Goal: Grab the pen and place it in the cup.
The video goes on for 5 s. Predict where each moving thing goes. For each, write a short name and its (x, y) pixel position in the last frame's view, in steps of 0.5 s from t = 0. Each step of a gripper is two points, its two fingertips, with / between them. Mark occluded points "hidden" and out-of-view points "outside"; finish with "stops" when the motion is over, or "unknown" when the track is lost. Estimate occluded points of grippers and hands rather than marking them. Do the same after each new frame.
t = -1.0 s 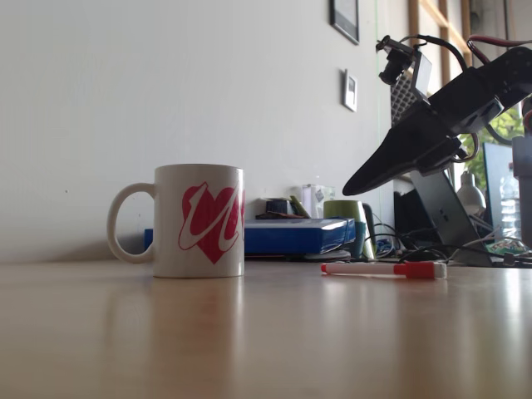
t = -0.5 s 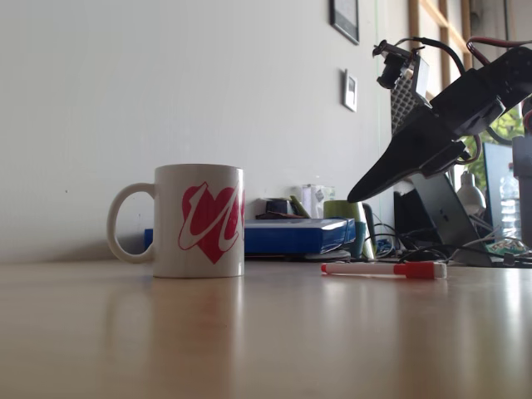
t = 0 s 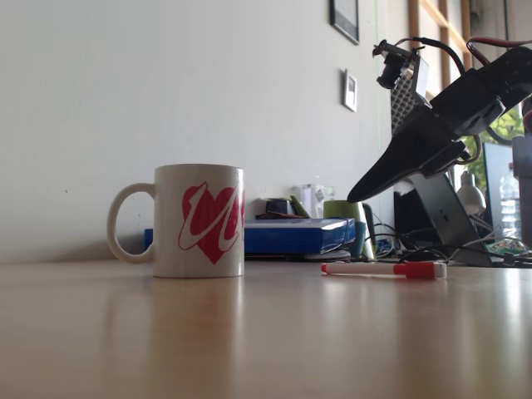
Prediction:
red and white marker pen: (384, 269) (384, 269) (384, 269) (384, 269) (384, 269) (384, 269) (384, 269) (384, 269) (384, 269) (377, 269) (375, 260)
gripper: (335, 187)/(335, 187) (335, 188)/(335, 188) (338, 193)/(370, 195) (336, 190)/(369, 192) (320, 220)/(354, 220) (335, 254)/(370, 252) (335, 279)/(372, 275) (343, 289)/(386, 285) (342, 294)/(366, 291) (343, 291)/(347, 291) (341, 286)/(345, 285)

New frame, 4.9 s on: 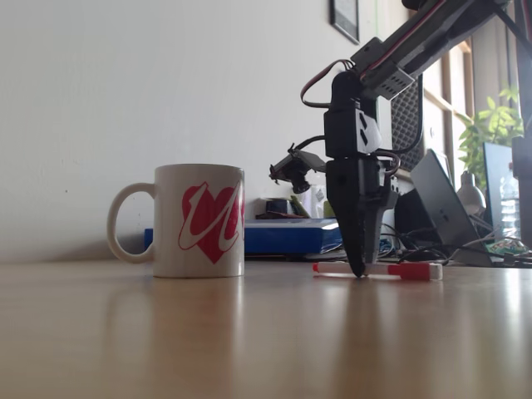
red and white marker pen: (377, 269) (365, 223) (349, 150) (318, 81) (266, 30) (233, 12) (199, 39) (200, 83) (205, 128) (201, 172) (198, 208)
gripper: (344, 291)/(347, 290) (334, 241)/(337, 241) (331, 160)/(335, 160) (294, 79)/(298, 81) (244, 22)/(247, 24) outside (190, 28)/(194, 31) (196, 78)/(200, 81) (199, 99)/(203, 101) (198, 99)/(207, 105) (198, 103)/(226, 120)

